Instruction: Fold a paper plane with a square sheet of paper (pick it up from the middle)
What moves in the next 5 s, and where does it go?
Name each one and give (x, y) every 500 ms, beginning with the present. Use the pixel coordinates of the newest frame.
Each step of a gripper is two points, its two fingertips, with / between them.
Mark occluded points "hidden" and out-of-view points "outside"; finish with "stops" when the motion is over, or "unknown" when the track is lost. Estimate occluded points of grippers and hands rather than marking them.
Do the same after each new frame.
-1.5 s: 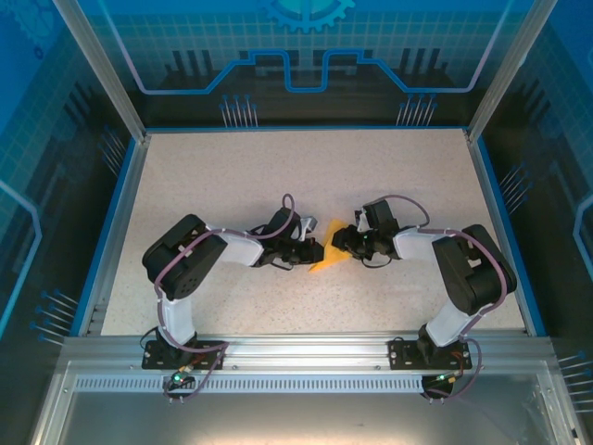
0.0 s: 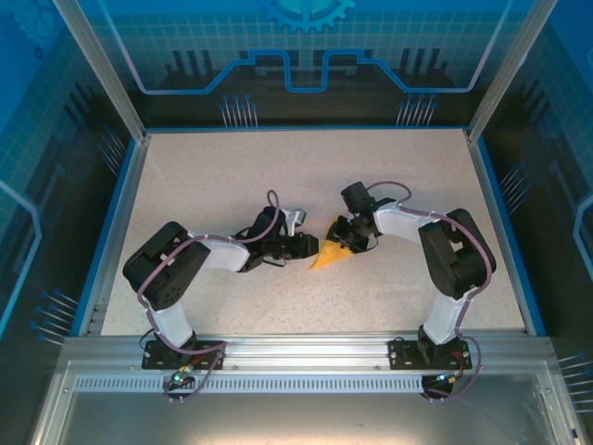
robot's left gripper: (315, 248)/(321, 247) (325, 250)/(328, 249) (324, 254)/(326, 254) (322, 255)/(323, 255) (321, 256)/(322, 256) (321, 257)/(322, 257) (317, 248)/(318, 247) (319, 248)/(320, 248) (322, 257)/(323, 257) stops

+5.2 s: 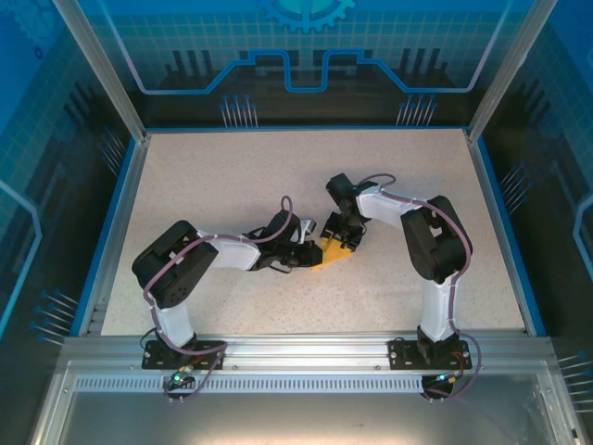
robot's right gripper: (329, 245)/(345, 252) (329, 245)/(345, 252) (329, 245)/(345, 252) (329, 245)/(345, 252) (329, 245)/(345, 252) (325, 239)/(343, 247) (330, 235)/(334, 237) (326, 243)/(326, 244) (326, 243)/(327, 243) (330, 225)/(332, 226) (328, 242)/(329, 242)

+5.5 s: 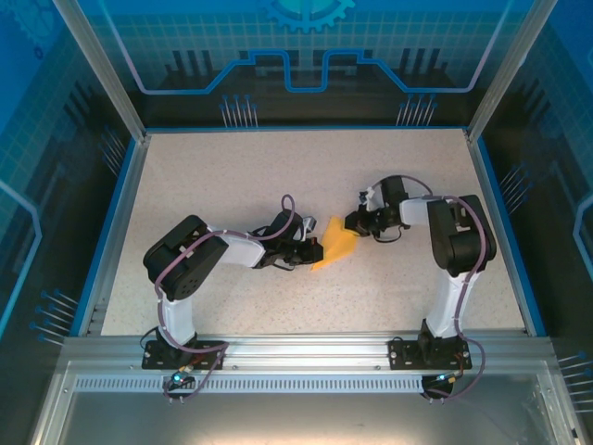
robot's left gripper: (322, 258)/(322, 258) (322, 258)/(322, 257) (322, 258)/(322, 257) (322, 258)/(322, 257) (317, 263)/(318, 263) (305, 274)/(306, 273) (312, 266)/(314, 266) (312, 267)/(314, 267) (311, 264)/(314, 264) (315, 261)/(317, 261) (311, 264)/(313, 264)
robot's right gripper: (343, 228)/(344, 229) (358, 205)/(359, 206) (329, 243)/(330, 243) (326, 251)/(327, 251) (325, 252)/(325, 252) stops

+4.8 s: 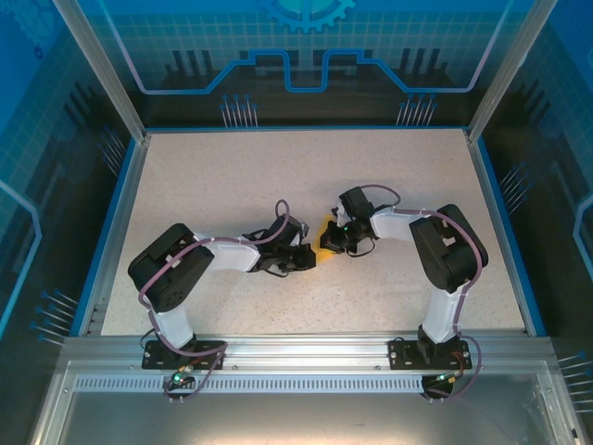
robot's left gripper: (312, 264)/(314, 263) (309, 265)/(310, 265) (313, 254)/(314, 253) (312, 261)/(312, 261) (311, 262)/(312, 261) (311, 262)/(312, 262) (311, 262)/(312, 262) (311, 262)/(312, 262) (311, 262)/(312, 262) (307, 264)/(310, 264) (316, 241)/(325, 240)
robot's right gripper: (322, 249)/(322, 250) (321, 249)/(321, 249) (321, 249)/(321, 249) (321, 249)/(321, 249) (320, 248)/(320, 248) (320, 249)/(320, 249) (319, 250)/(319, 250) (319, 245)/(319, 245) (332, 223)/(332, 223) (345, 210)/(352, 214) (337, 234)/(351, 238)

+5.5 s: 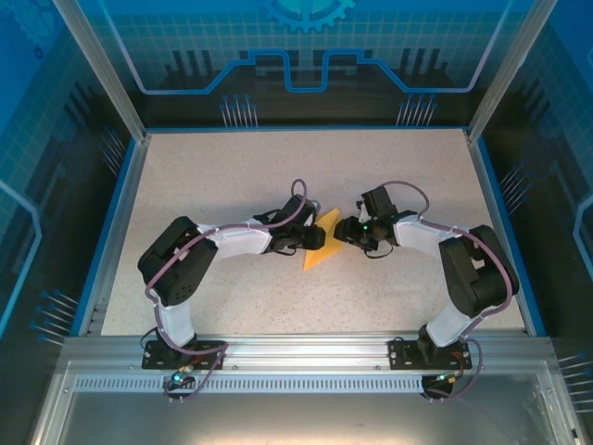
orange folded paper: (323, 238) (322, 237) (328, 232) (341, 216) (347, 201) (322, 200) (319, 210) (319, 231) (311, 234) stops
robot's left gripper: (312, 238)/(321, 239) (305, 239)/(314, 239) (300, 237)/(309, 237) (264, 224)/(283, 219) (235, 227)/(258, 216) (221, 229)/(246, 216) (216, 229)/(241, 215) (215, 226)/(239, 211) (239, 233)/(262, 220) (251, 235)/(272, 223) (254, 235)/(276, 223)
robot's right gripper: (336, 236)/(349, 242) (322, 228)/(333, 233) (321, 231)/(323, 232) (342, 200)/(342, 200) (338, 197)/(338, 196) (324, 211)/(325, 210) (310, 227)/(316, 221) (305, 232)/(323, 220) (328, 235)/(343, 227) (329, 241)/(344, 233) (330, 239)/(338, 237)

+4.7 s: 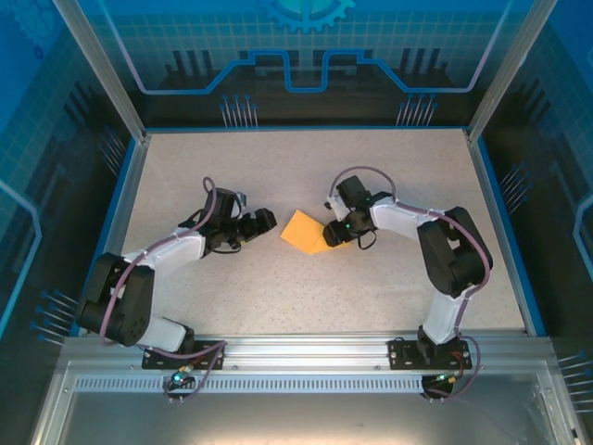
orange folded paper: (311, 234) (308, 233) (305, 233) (302, 233) (301, 232) (300, 232) (300, 232) (297, 231) stops
robot's left gripper: (252, 235)/(273, 223) (257, 236)/(278, 225) (272, 245)/(290, 235) (286, 250)/(299, 241) (299, 241)/(302, 239) (299, 239)/(300, 238) (297, 243)/(298, 242) (298, 240)/(298, 240) (298, 239)/(298, 238) (298, 239)/(298, 238) (286, 235)/(295, 226)
robot's right gripper: (329, 240)/(343, 234) (328, 240)/(333, 239) (327, 244)/(331, 244) (328, 244)/(331, 244) (327, 244)/(331, 244) (324, 231)/(341, 224) (309, 256)/(322, 239) (302, 257)/(309, 245) (302, 250)/(308, 240) (305, 246)/(308, 240) (303, 245)/(304, 245)

